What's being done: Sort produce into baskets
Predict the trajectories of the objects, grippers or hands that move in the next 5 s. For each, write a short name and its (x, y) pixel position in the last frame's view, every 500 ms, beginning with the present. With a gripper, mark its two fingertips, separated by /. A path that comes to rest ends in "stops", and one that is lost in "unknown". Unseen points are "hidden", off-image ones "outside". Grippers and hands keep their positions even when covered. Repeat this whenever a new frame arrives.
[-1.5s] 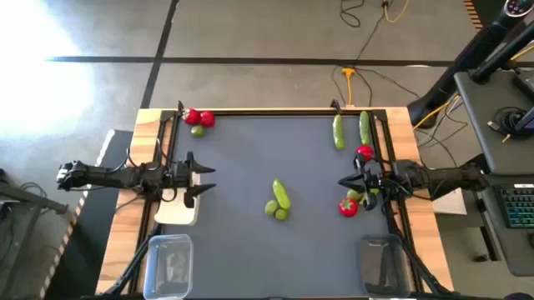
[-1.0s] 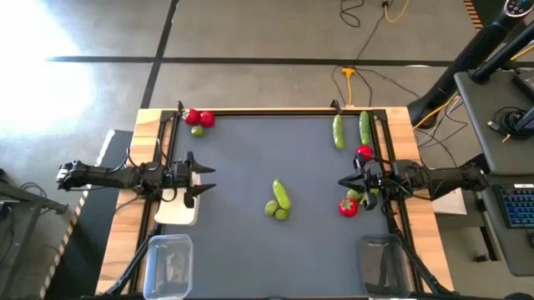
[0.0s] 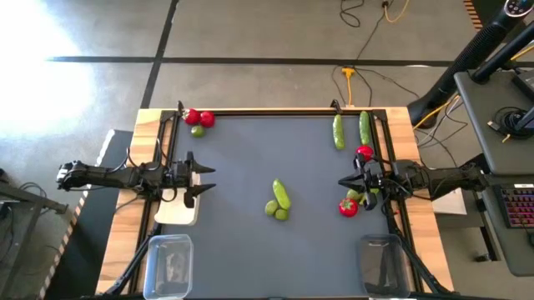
robot's left gripper: (216, 172)/(216, 185) (216, 172)/(216, 185) (216, 172)/(216, 185) (216, 172)/(216, 185) (216, 172)/(216, 185) (214, 167)/(214, 179) (210, 165)/(206, 177) (227, 171)/(226, 183) (245, 167)/(248, 179) (269, 197)/(269, 210) (271, 200)/(270, 215)

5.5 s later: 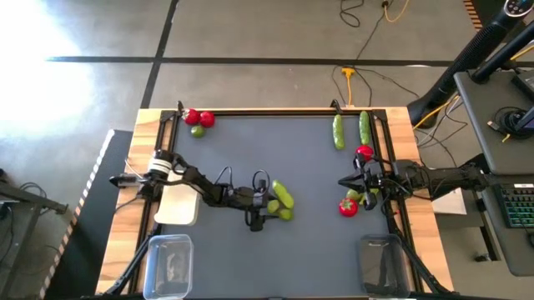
green lime: (273, 206) (272, 203) (259, 201) hidden hidden hidden hidden hidden hidden hidden (194, 188)
robot's left gripper: (279, 203)/(278, 217) (274, 200)/(275, 210) (260, 200)/(260, 207) (207, 188)/(208, 195) (180, 187)/(183, 193) (185, 190)/(188, 197) (185, 191)/(186, 199) (186, 192)/(187, 200) (190, 188)/(191, 197) (191, 182)/(193, 193) (196, 178)/(199, 190)

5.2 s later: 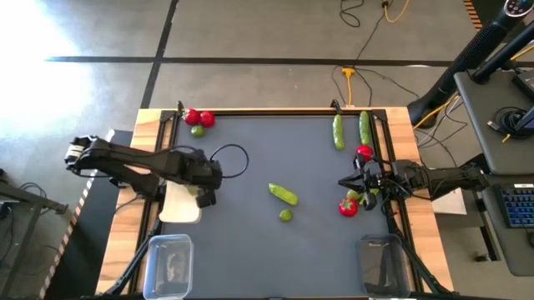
green lime: (285, 215) (285, 215) (285, 215) (285, 215) (286, 216) (286, 217) (279, 216) (271, 214) hidden (183, 179) hidden
robot's left gripper: (212, 174)/(215, 186) (247, 174)/(248, 187) (276, 198)/(273, 212) (284, 209)/(283, 222) (285, 211)/(284, 225) (292, 214)/(292, 229) (292, 216)/(291, 226) (268, 201)/(268, 211) (206, 178)/(210, 187) (184, 174)/(190, 182) (189, 173)/(195, 181)

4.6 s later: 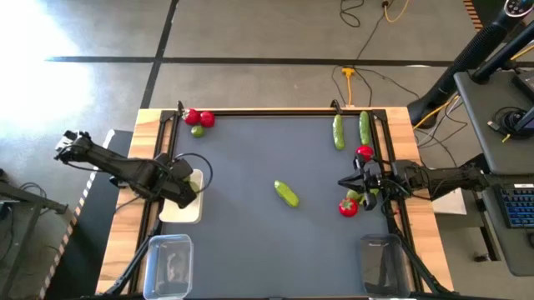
green lime: (184, 180) hidden hidden hidden hidden (195, 179) stops
robot's left gripper: (184, 174)/(190, 182) (188, 175)/(194, 182) (191, 174)/(196, 182) (190, 172)/(198, 184) (191, 150)/(203, 162) (201, 136)/(217, 137) (200, 134)/(216, 135) (183, 128)/(199, 132) (183, 124)/(197, 133) (189, 117)/(203, 123) (192, 127)/(205, 131)

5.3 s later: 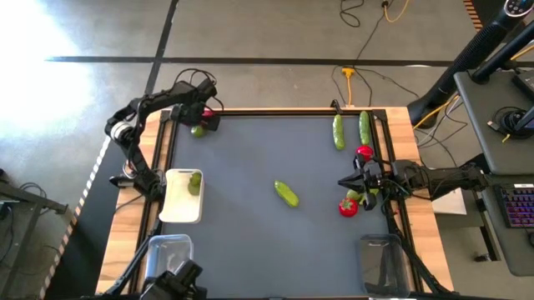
green lime: (198, 131) (199, 132) (198, 131) (197, 130) hidden hidden hidden hidden (176, 212) stops
robot's left gripper: (191, 126)/(204, 130) (190, 132)/(203, 135) (189, 130)/(203, 133) (191, 128)/(202, 134) (194, 129)/(200, 132) (191, 136)/(196, 140) (184, 173)/(189, 178) (183, 192)/(188, 196) (184, 180)/(194, 189) (231, 164)/(238, 175) (259, 166)/(264, 179)

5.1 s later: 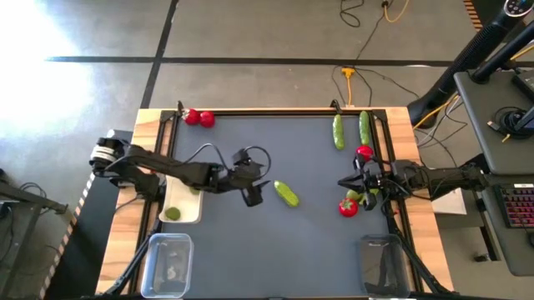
green lime: (354, 195) (354, 195) (354, 195) (354, 195) (354, 195) (355, 194) hidden hidden (310, 168) (310, 167) (282, 172)
red tomato: (348, 208) (348, 208) (348, 208) (348, 208) (348, 208) (348, 208) (351, 214) (355, 222) (355, 217) (351, 219) (349, 219)
robot's left gripper: (265, 166)/(269, 180) (259, 168)/(263, 181) (243, 174)/(245, 188) (240, 188)/(240, 202) (240, 195)/(239, 209) stops
robot's right gripper: (338, 184)/(338, 184) (338, 184)/(338, 184) (357, 151)/(357, 151) (314, 156)/(314, 156) (343, 180)/(345, 179) (348, 196)/(359, 191) (343, 202)/(356, 197) (336, 194)/(345, 189) (309, 166)/(317, 159) (319, 163)/(328, 159) (288, 167)/(295, 163)

